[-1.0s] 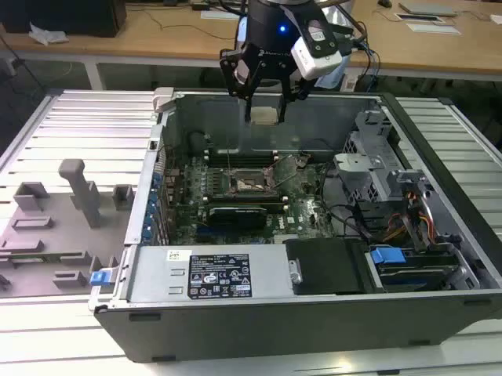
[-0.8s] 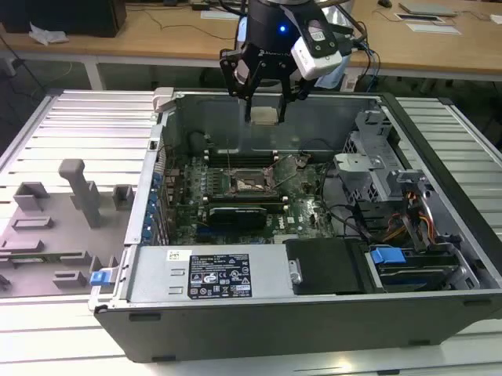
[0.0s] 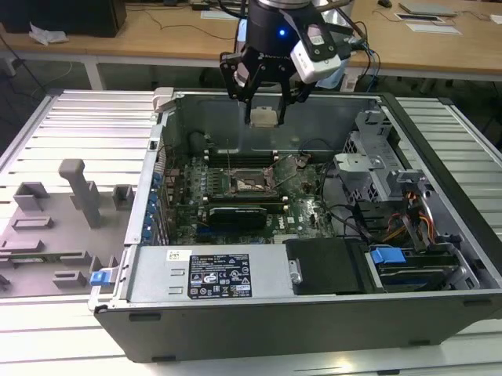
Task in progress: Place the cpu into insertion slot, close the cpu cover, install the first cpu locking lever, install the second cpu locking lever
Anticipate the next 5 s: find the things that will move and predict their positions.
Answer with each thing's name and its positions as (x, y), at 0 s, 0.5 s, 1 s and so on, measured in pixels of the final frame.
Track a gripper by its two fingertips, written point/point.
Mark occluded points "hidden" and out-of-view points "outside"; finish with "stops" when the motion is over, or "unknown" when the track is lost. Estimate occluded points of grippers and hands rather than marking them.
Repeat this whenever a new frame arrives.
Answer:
square silver CPU: (264, 117) (263, 124) (262, 130) (261, 136) (260, 142) (260, 146) (260, 148) (262, 149) stops
gripper: (277, 123)/(249, 122) (276, 129)/(249, 128) (275, 136)/(248, 135) (274, 142)/(248, 141) (273, 147)/(247, 146) (273, 150)/(247, 149) (274, 152)/(248, 149) (275, 154)/(250, 149) (275, 157)/(252, 149) (276, 158)/(253, 149) (276, 161)/(255, 149)

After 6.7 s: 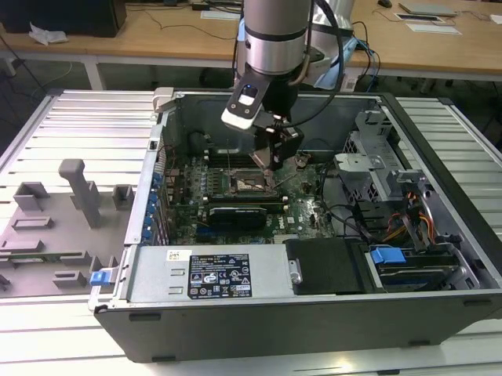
square silver CPU: (264, 157) (264, 158) (265, 159) (265, 161) (266, 162) (262, 161) (260, 161) (258, 163) (256, 165) (255, 167) (253, 169)
gripper: (275, 168)/(262, 152) (274, 169)/(263, 153) (273, 171)/(265, 154) (272, 172)/(267, 155) (271, 173)/(267, 156) (267, 171)/(263, 154) (264, 171)/(260, 154) (262, 173)/(258, 156) (259, 175)/(256, 159) (258, 178)/(254, 161) (256, 180)/(253, 164)

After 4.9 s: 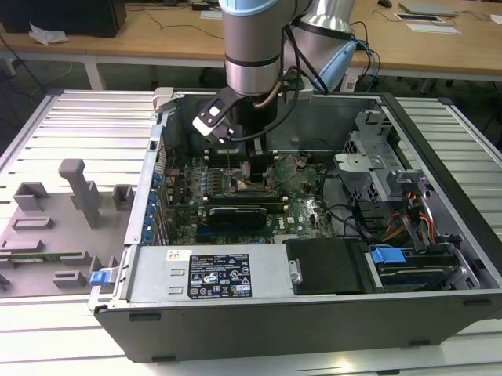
square silver CPU: (253, 169) (252, 170) (252, 171) (251, 172) (251, 174) (250, 176) stops
gripper: (256, 180)/(253, 163) (255, 181)/(253, 164) (254, 181)/(252, 165) (253, 182)/(251, 166) (252, 185)/(250, 169) (251, 187)/(249, 172) stops

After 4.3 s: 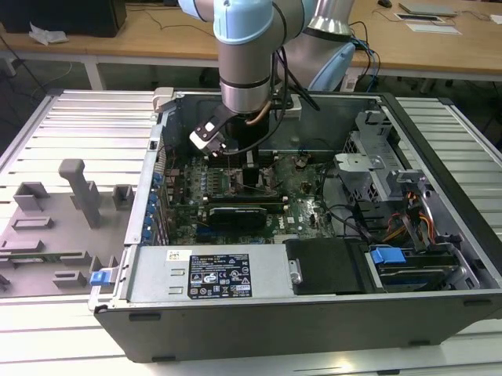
gripper: (250, 190)/(248, 174) (250, 190)/(248, 174) (250, 188)/(248, 170) (251, 185)/(249, 166) (251, 184)/(249, 168) (250, 179)/(249, 174) (248, 177)/(248, 176) (251, 177)/(251, 176) (251, 171)/(251, 171) (252, 163)/(252, 163) (253, 158)/(253, 157)

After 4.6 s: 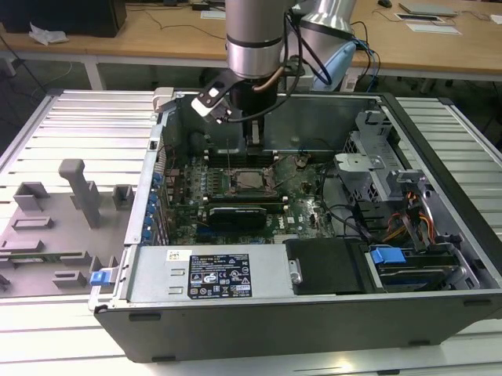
gripper: (252, 161)/(252, 161) (253, 158)/(253, 157) (253, 158)/(253, 157) (253, 158)/(253, 157) (253, 158)/(253, 158) (256, 158)/(256, 158) (268, 158)/(268, 158) (280, 158)/(280, 158) (289, 158)/(289, 158) (302, 158)/(302, 158) (307, 159)/(307, 159)

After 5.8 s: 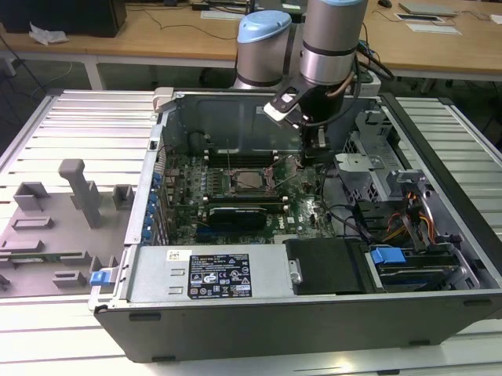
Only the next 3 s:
metal CPU cover frame: (282, 172) (282, 172) (280, 170) (278, 169) (270, 172) (259, 177) (253, 180)
gripper: (307, 164)/(307, 164) (305, 166)/(305, 166) (298, 167)/(297, 166) (294, 167)/(294, 166) (288, 167)/(287, 166) (277, 167)/(277, 166) (268, 167)/(268, 166)

